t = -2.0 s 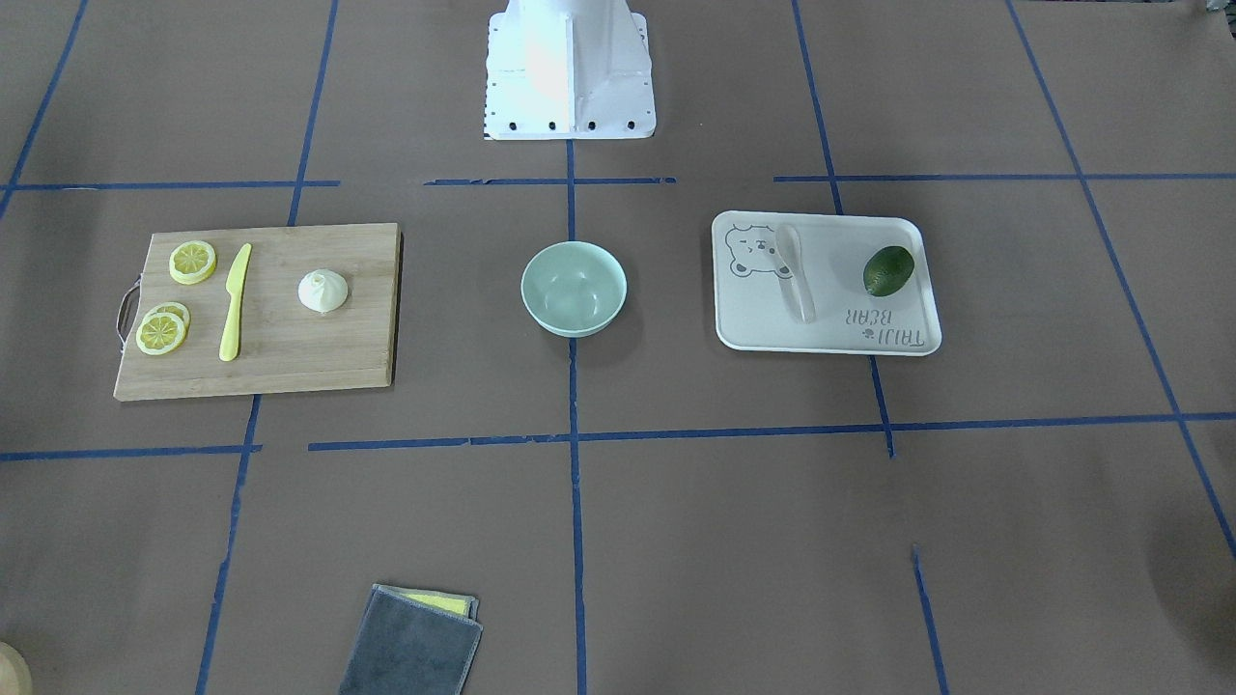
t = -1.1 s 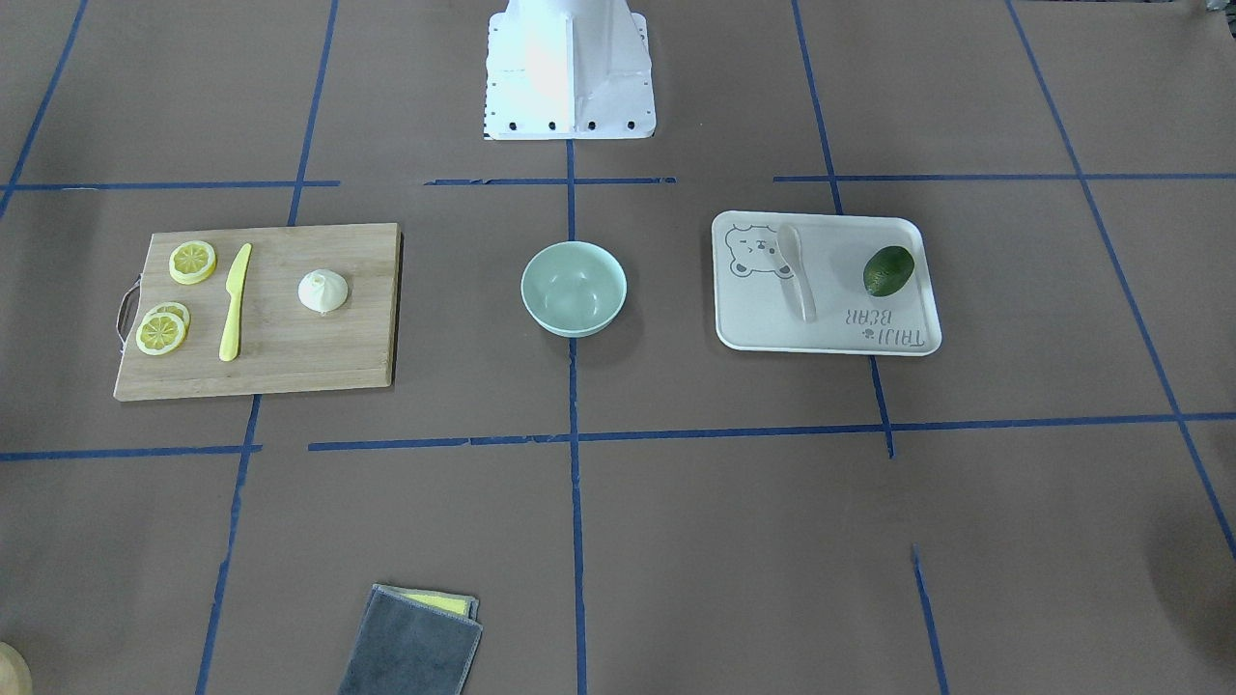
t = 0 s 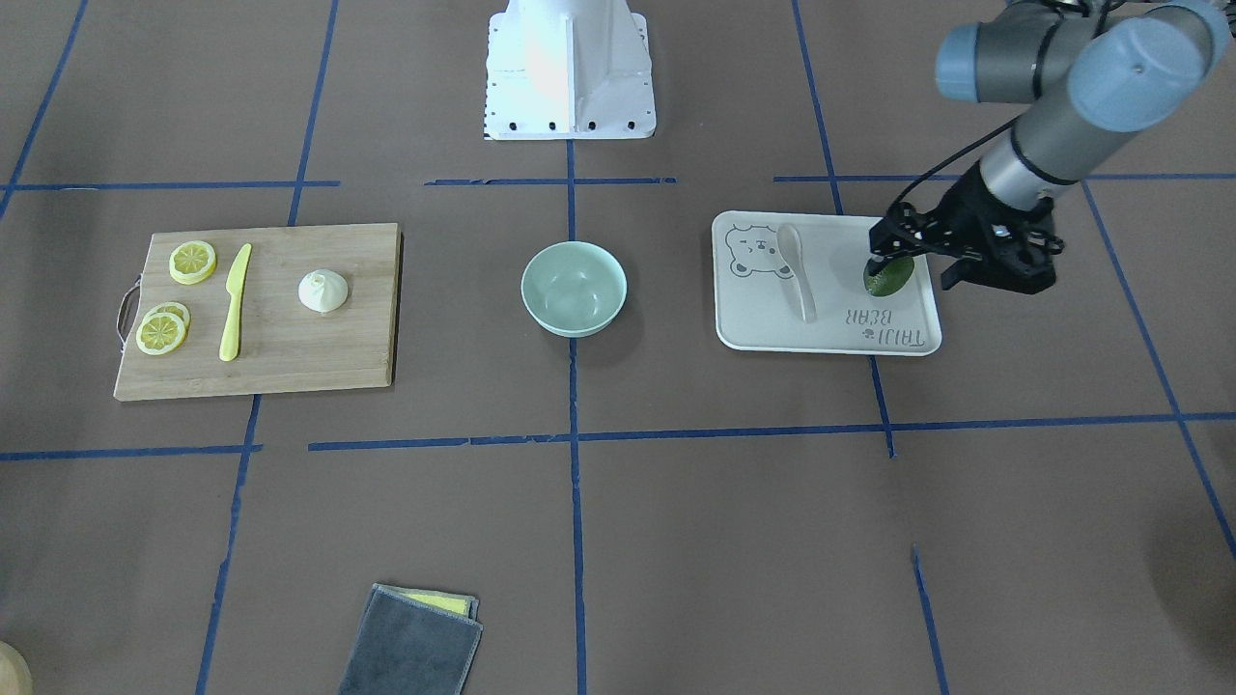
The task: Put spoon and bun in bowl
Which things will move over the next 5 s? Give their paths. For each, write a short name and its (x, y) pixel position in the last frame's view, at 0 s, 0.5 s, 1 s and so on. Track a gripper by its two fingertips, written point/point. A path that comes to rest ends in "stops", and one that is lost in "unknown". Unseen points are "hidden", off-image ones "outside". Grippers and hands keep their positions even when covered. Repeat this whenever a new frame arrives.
white spoon: (796, 268) (796, 268) (796, 268) (796, 268) (796, 268) (796, 268) (778, 262) (733, 246) (648, 260) (587, 275) (585, 293)
robot's left gripper: (940, 283)/(873, 270) (849, 294)/(786, 292) (836, 299)/(780, 299) (825, 299)/(782, 298) (822, 298)/(784, 298) (816, 298)/(790, 297) (795, 279)/(784, 278) (745, 269)/(733, 269) (644, 278)/(631, 277) (588, 287)/(575, 285) (594, 301)/(579, 299)

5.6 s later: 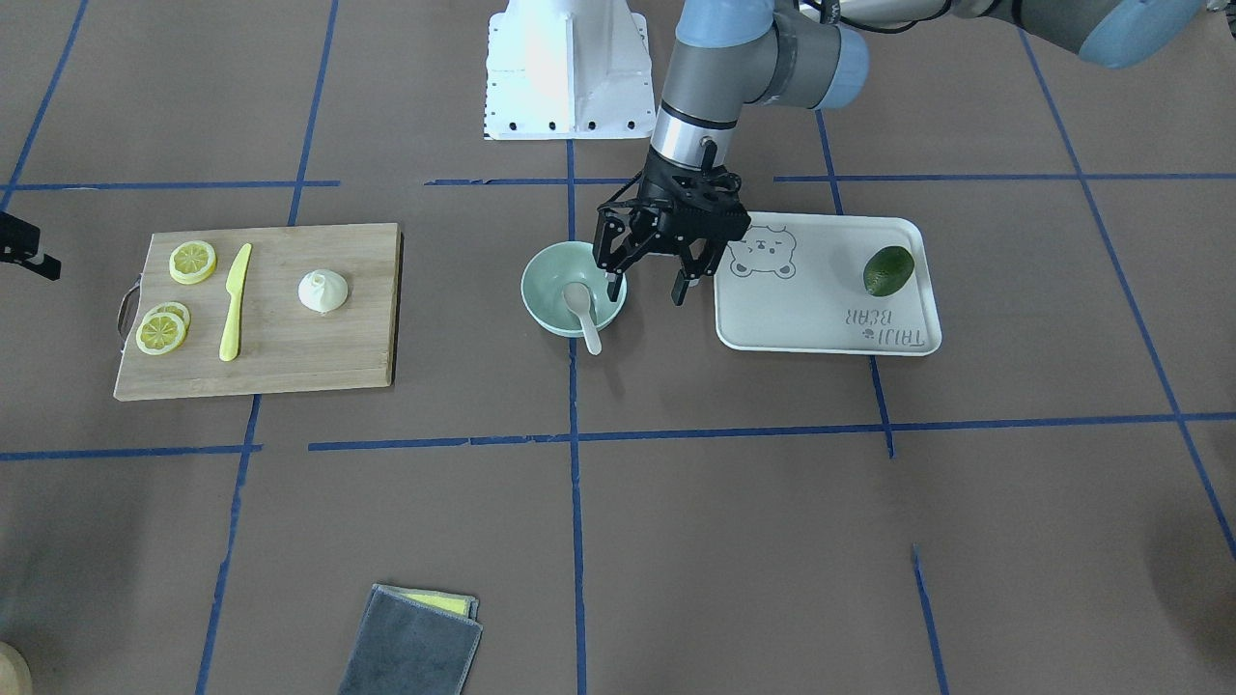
white bun: (322, 291) (322, 291) (322, 291) (322, 291) (322, 291) (322, 291) (322, 291) (363, 289) (439, 284) (514, 279) (556, 279)
robot's left gripper: (673, 303)/(613, 299) (766, 300)/(705, 294) (778, 295)/(717, 288) (777, 294)/(715, 287) (777, 294)/(714, 287) (777, 294)/(714, 287) (777, 293)/(714, 286) (779, 291)/(716, 284) (798, 269)/(734, 260) stops
robot's right gripper: (58, 273)/outside (232, 280)/(161, 292) (321, 273)/(254, 282) (350, 281)/(285, 287) (351, 289)/(289, 294) (343, 292)/(297, 295) (341, 291)/(304, 293) (345, 288)/(316, 290) (430, 281)/(400, 281) (552, 277)/(520, 274) (584, 275)/(548, 271)

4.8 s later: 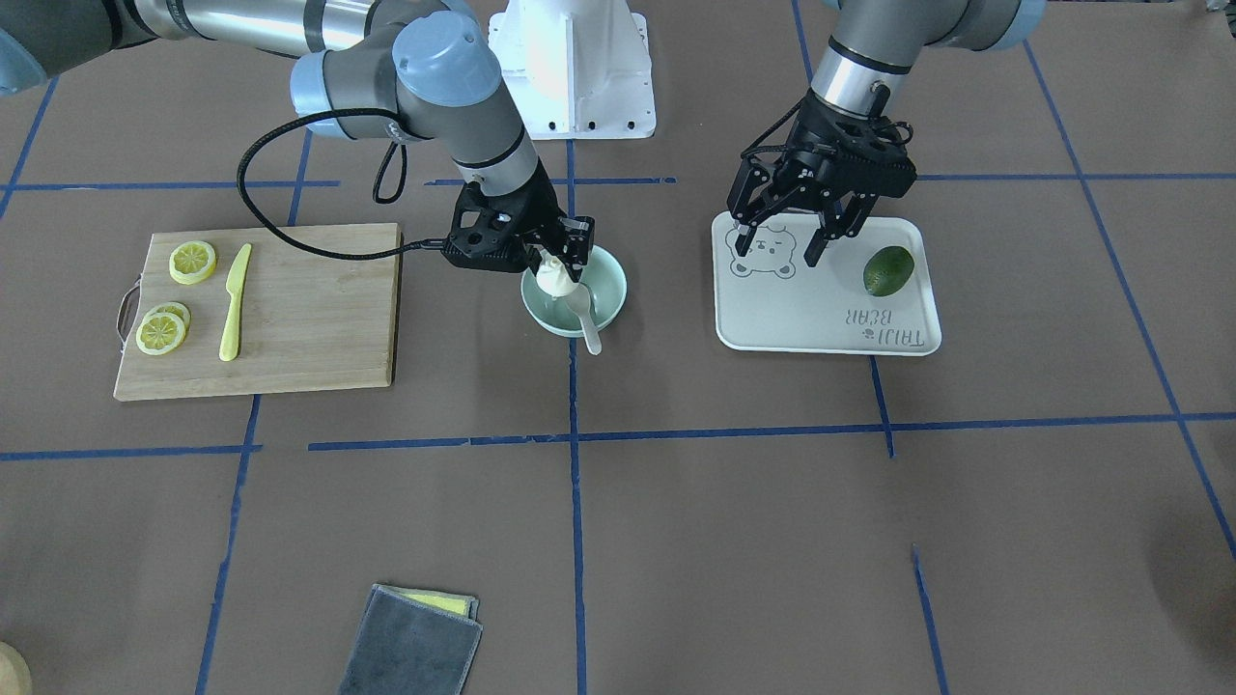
robot's left gripper: (805, 264)/(742, 254) (805, 264)/(742, 255) (812, 267)/(749, 258) (867, 273)/(796, 263) (1028, 293)/(948, 271) outside/(1169, 274) outside outside outside/(1233, 234) outside/(1234, 241) outside/(1230, 237)
robot's right gripper: (575, 278)/(541, 274) (590, 272)/(548, 268) (593, 268)/(530, 262) (454, 284)/(391, 275) (228, 306)/(159, 300) outside outside outside outside stops

